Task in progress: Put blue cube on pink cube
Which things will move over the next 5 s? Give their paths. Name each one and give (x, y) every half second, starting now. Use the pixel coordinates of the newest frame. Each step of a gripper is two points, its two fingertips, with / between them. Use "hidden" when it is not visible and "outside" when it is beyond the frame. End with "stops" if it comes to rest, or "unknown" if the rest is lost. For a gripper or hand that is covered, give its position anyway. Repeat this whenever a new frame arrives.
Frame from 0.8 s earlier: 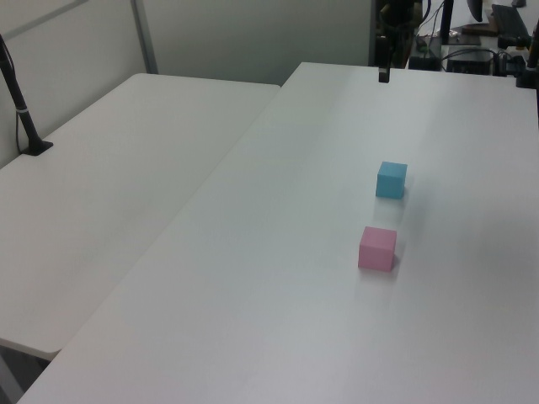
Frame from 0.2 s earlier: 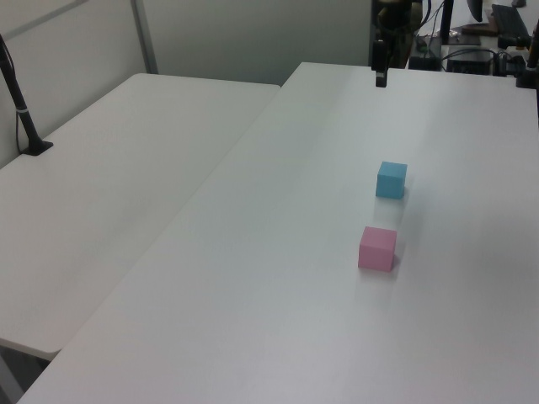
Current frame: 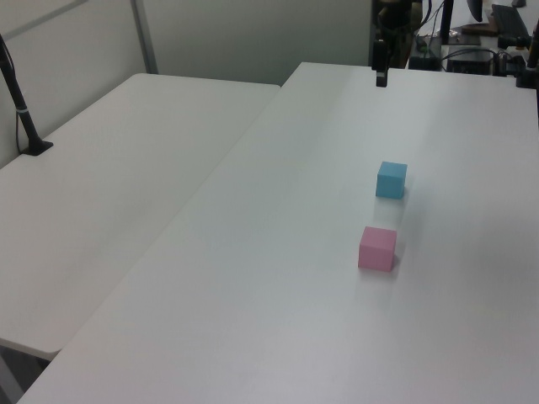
blue cube: (392, 180) (392, 180) (392, 180) (392, 180) (392, 180) (390, 176) (384, 159) (378, 163) (380, 201) (377, 221) (374, 226)
gripper: (394, 69)/(382, 87) (396, 75)/(385, 94) (399, 102)/(390, 122) (403, 142)/(397, 163) (400, 164)/(395, 187) (398, 169)/(395, 185) (393, 144)/(389, 157) (383, 154)/(378, 169) (387, 196)/(384, 215) (384, 212)/(381, 231) (381, 215)/(376, 238)

